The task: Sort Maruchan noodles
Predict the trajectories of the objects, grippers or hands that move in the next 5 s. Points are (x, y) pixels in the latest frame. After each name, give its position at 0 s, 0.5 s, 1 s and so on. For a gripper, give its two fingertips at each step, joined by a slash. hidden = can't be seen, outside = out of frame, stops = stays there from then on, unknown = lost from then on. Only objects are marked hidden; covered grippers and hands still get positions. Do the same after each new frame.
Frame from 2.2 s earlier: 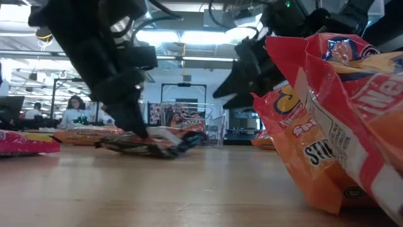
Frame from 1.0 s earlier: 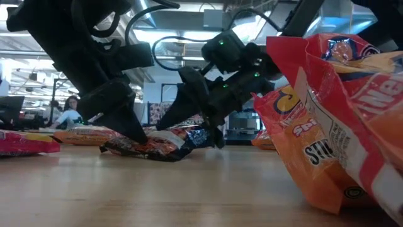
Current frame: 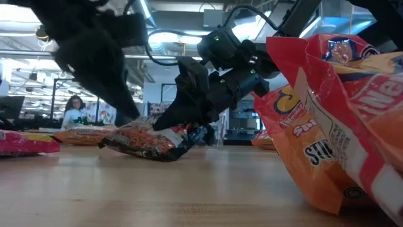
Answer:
black noodle packet: (155, 139) (176, 83) (192, 49) (196, 62) (194, 92) (192, 122) (190, 127) stops
robot's left gripper: (137, 116)/(136, 117) (126, 65)/(122, 54) (133, 71)/(127, 63) (137, 79)/(131, 74) (125, 79)/(122, 70) (127, 80)/(123, 72) (127, 80)/(124, 73) (127, 80)/(125, 73) (128, 79)/(125, 72) (136, 67)/(133, 55) (127, 41)/(117, 14)
robot's right gripper: (155, 129)/(159, 138) (171, 60)/(172, 69) (194, 45)/(197, 50) (197, 51)/(199, 52) (192, 92)/(192, 90) (194, 119)/(193, 117) (191, 126)/(190, 123) (189, 116)/(190, 112) (197, 88)/(197, 87) (207, 26)/(203, 39) (232, 4)/(221, 28)

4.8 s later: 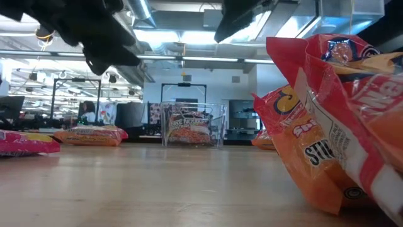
black noodle packet: hidden hidden hidden hidden hidden hidden (58, 148) (71, 147) (74, 147) (64, 148) (67, 139)
robot's left gripper: (139, 60)/(134, 42) outside outside outside outside outside (21, 132)/outside outside outside (22, 134)/(1, 122) (15, 164)/outside
robot's right gripper: (226, 23)/(218, 39) outside/(232, 3) outside/(237, 19) outside/(236, 19) outside/(236, 16) outside/(236, 17) outside/(221, 17) outside/(206, 36) (143, 31)/(160, 80) (121, 113)/(146, 143) (109, 103)/(131, 145)

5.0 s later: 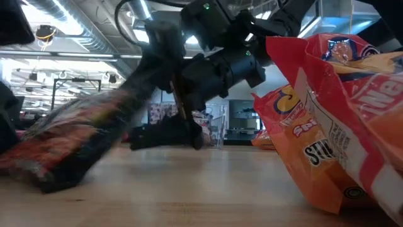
black noodle packet: (67, 139) (75, 132) (82, 139) (80, 142) (76, 132) (115, 98) (170, 71) (193, 76) (195, 100) (189, 121) (190, 125)
robot's left gripper: (15, 164)/outside (20, 162)/outside (40, 157)/(25, 152) (42, 155)/(27, 150) (29, 124)/(1, 111) (39, 37)/outside (88, 21)/outside (122, 64)/(116, 56) (133, 80)/(128, 71) stops
robot's right gripper: (109, 103)/(131, 145) (93, 73)/(115, 127) (64, 109)/(102, 153) (70, 134)/(90, 156) (70, 123)/(84, 141) (117, 90)/(122, 100) (175, 61)/(177, 65) (199, 75)/(200, 75) (192, 98)/(191, 97) (188, 123)/(187, 120) (188, 127)/(187, 122)

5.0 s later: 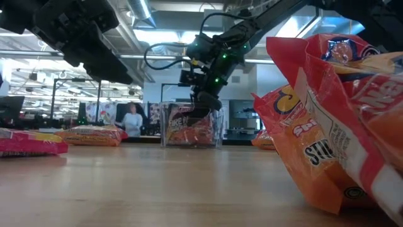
black noodle packet: (190, 125) (188, 125) (188, 125) (188, 125) (186, 125) (181, 124) (182, 124) stops
clear plastic bin: (191, 125) (184, 124) (184, 124) (184, 124) (183, 124) (179, 124) (181, 124) stops
orange and red noodle packet: (324, 144) (324, 144) (324, 144) (324, 144) (324, 144) (324, 144) (324, 144) (324, 144) (324, 144) (324, 144) (316, 136)
robot's left gripper: (132, 81)/(127, 72) (134, 77)/(129, 68) (136, 97)/(139, 91) (133, 126)/(141, 127) (143, 128)/(151, 128) (144, 123)/(152, 123) (145, 108)/(152, 105) (145, 75)/(146, 61) (133, 71)/(131, 49) (134, 76)/(132, 54) (134, 76)/(133, 55)
robot's right gripper: (188, 127)/(187, 122) (200, 96)/(199, 97) (241, 77)/(240, 76) (230, 120)/(234, 118) (221, 131)/(225, 130) (211, 127)/(214, 127) (231, 94)/(231, 96) (278, 37)/(270, 52) (307, 24)/(287, 79) (348, 90)/(325, 143) (346, 96)/(326, 142)

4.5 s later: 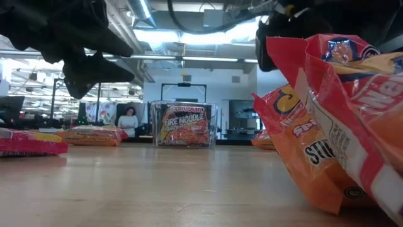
orange and red noodle packet: (324, 144) (316, 136) (308, 129) (312, 114) (334, 87) (355, 61) (356, 66) (342, 93) (339, 106) (339, 118) hidden
orange and red noodle packet: (354, 117) (355, 121) (357, 125) (357, 132) (355, 142) (352, 153) (351, 158) stops
robot's left gripper: (134, 76)/(132, 54) (134, 76)/(133, 55) (135, 76)/(133, 55) (135, 76)/(133, 55) (135, 76)/(134, 54) (137, 72)/(135, 50) (141, 75)/(142, 53) stops
robot's right gripper: (348, 90)/(325, 143) (346, 96)/(326, 142) (335, 118)/(331, 125) (307, 87)/(307, 87) (306, 39)/(306, 39) (343, 32)/(343, 32) (356, 65)/(356, 65) (340, 88)/(340, 88) (337, 101)/(337, 101) (335, 117)/(335, 117) (336, 118)/(336, 118)

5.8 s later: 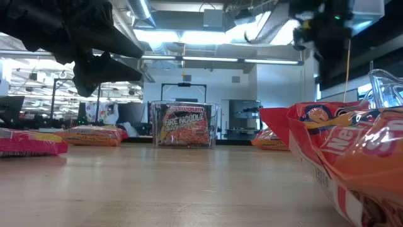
orange and red noodle packet: (278, 139) (277, 140) (277, 140) (273, 141) (263, 142) (237, 143) (233, 143) (225, 143) (216, 143) (213, 143) (217, 140)
robot's left gripper: (142, 75)/(142, 55) (143, 76)/(142, 57) (143, 76)/(142, 58) (143, 76)/(142, 58) (143, 75)/(143, 57) (146, 73)/(147, 54) (175, 86)/(181, 69) (202, 142)/(213, 133) (170, 125)/(181, 120) (195, 112)/(205, 103) (190, 149)/(201, 146)
robot's right gripper: (321, 83)/(319, 84) (275, 103)/(281, 104) (281, 127)/(283, 126) (275, 136)/(277, 136) (261, 133)/(262, 133) (222, 133)/(224, 135) (223, 100)/(223, 102) (258, 130)/(259, 131) (254, 110)/(254, 113) (236, 98)/(237, 101) (231, 117)/(238, 134)

